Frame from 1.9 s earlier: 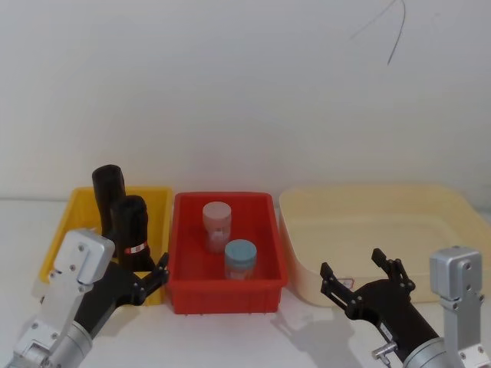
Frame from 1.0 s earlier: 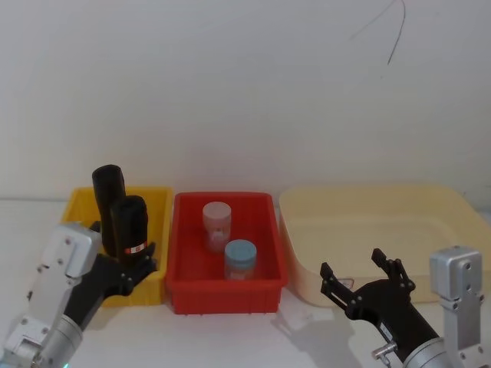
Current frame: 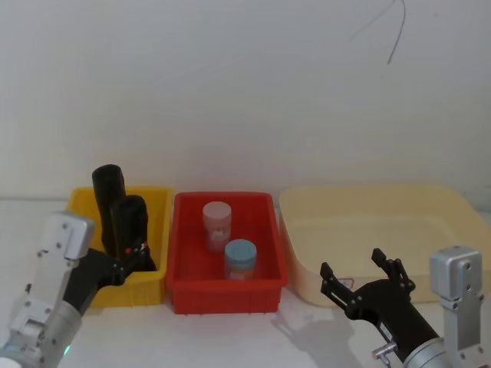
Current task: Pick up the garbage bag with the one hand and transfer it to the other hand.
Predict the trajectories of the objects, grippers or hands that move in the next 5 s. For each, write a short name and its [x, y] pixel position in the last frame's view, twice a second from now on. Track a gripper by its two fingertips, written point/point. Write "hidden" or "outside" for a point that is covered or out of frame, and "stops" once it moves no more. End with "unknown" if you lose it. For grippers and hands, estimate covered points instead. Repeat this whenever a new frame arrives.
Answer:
black garbage bag roll: [134, 241] [134, 241] [134, 241] [131, 227] [144, 182] [196, 172] [255, 189] [317, 212] [333, 221] [343, 226] [344, 228]
robot's left gripper: [90, 222]/[140, 240] [102, 211]/[151, 227] [117, 205]/[152, 217] [119, 190]/[142, 196] [135, 144]/[154, 150] [189, 129]/[206, 137] [259, 143]/[275, 153] [319, 170]/[334, 181] [340, 180]/[355, 191] [347, 183]/[362, 195] [349, 184]/[364, 196]
robot's right gripper: [322, 271]/[371, 256] [322, 271]/[371, 256] [322, 271]/[371, 256] [322, 271]/[371, 256] [322, 271]/[371, 256] [322, 271]/[371, 256] [322, 271]/[371, 256] [322, 271]/[371, 256] [322, 271]/[371, 256] [321, 270]/[370, 255] [313, 267]/[361, 253]

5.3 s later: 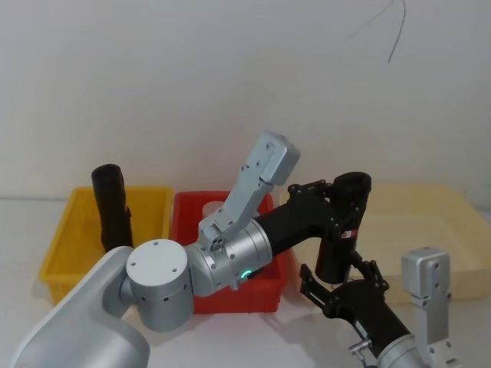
black garbage bag roll: [343, 228] [343, 228] [344, 228] [353, 222] [380, 209] [394, 227] [389, 234] [380, 237] stops
robot's left gripper: [350, 184]/[365, 196] [350, 184]/[365, 196] [350, 184]/[365, 196] [344, 178]/[373, 202] [338, 174]/[379, 207] [337, 174]/[378, 207] [306, 169]/[349, 199] [250, 162]/[296, 187] [177, 152]/[229, 172] [88, 142]/[147, 154] outside/[64, 140]
robot's right gripper: [302, 272]/[348, 257] [301, 258]/[338, 250] [310, 247]/[335, 243] [315, 244]/[339, 240] [347, 227]/[371, 225] [382, 199]/[412, 197] [380, 183]/[423, 180] [355, 172]/[398, 166] [316, 186]/[359, 177] [277, 210]/[318, 198] [246, 234]/[286, 219]

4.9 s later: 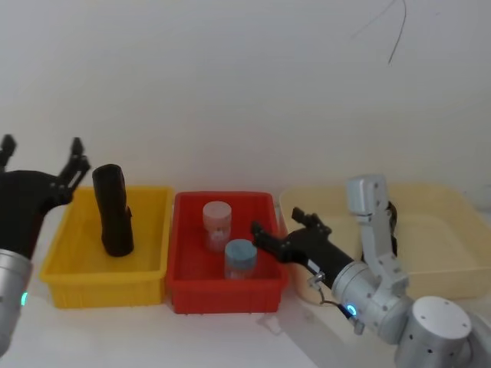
clear jar with blue lid: [240, 263] [240, 263] [240, 263] [240, 263] [238, 263] [236, 264] [237, 255] [255, 216] [284, 200] [313, 209] [314, 242]
robot's left gripper: [7, 136]/[75, 141] outside/[35, 136] outside/[22, 135] outside/[18, 135] stops
robot's right gripper: [251, 230]/[290, 216] [239, 247]/[277, 231] [233, 251]/[271, 234] [225, 251]/[262, 234] [217, 258]/[254, 239] [216, 258]/[246, 243] [220, 247]/[245, 236] [234, 199]/[260, 189] [281, 165]/[308, 156] [296, 198]/[322, 188] [298, 224]/[334, 209]

